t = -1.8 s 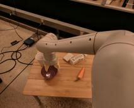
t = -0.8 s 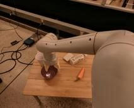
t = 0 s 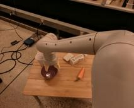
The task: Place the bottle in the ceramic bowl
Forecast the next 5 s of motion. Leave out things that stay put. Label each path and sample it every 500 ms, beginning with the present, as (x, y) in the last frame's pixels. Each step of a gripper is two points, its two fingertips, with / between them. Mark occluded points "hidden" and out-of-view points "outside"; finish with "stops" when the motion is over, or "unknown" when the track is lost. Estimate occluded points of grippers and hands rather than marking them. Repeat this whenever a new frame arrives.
robot's right gripper: (47, 71)/(60, 69) (47, 71)/(60, 69) (47, 71)/(60, 69) (50, 69)/(63, 69) (60, 67)/(72, 71) (66, 61)/(76, 68) (71, 58)/(80, 64) (73, 57)/(82, 62) (72, 58)/(81, 63) (73, 59)/(81, 65) (74, 59)/(81, 66)

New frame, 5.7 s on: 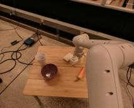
white labeled bottle: (77, 59) (77, 59) (77, 59) (77, 59) (77, 59) (77, 59) (77, 59) (77, 59) (77, 58) (74, 58) (69, 58)
robot's right gripper: (74, 59)/(82, 65) (74, 59)/(82, 65) (74, 54)/(81, 61) (75, 54)/(83, 60) (74, 54)/(81, 60) (74, 55)/(82, 61) (75, 56)/(82, 61) (76, 57)/(81, 61) (78, 57)/(79, 58) (75, 56)/(76, 56) (68, 58)/(69, 58)

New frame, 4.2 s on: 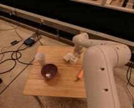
white labeled bottle: (77, 57) (72, 58) (67, 59) (66, 60) (66, 60) (64, 60) (63, 59) (60, 62) (57, 65) (54, 67) (53, 69)
robot's right gripper: (77, 56)/(78, 57) (72, 57)/(73, 57) (66, 58)/(67, 58) (66, 59)/(67, 59) (65, 59)/(66, 59) (62, 58)/(63, 58) (63, 58)/(64, 58) (60, 60)/(61, 60) (57, 63)/(58, 63) (55, 64)/(56, 64) (54, 65)/(55, 65)

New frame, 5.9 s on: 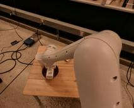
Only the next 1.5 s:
white labeled bottle: (50, 71) (50, 73) (50, 74) (50, 77)
robot's right gripper: (51, 68)/(52, 68) (50, 69)/(51, 69) (51, 70)/(52, 70) (50, 73)/(51, 73)

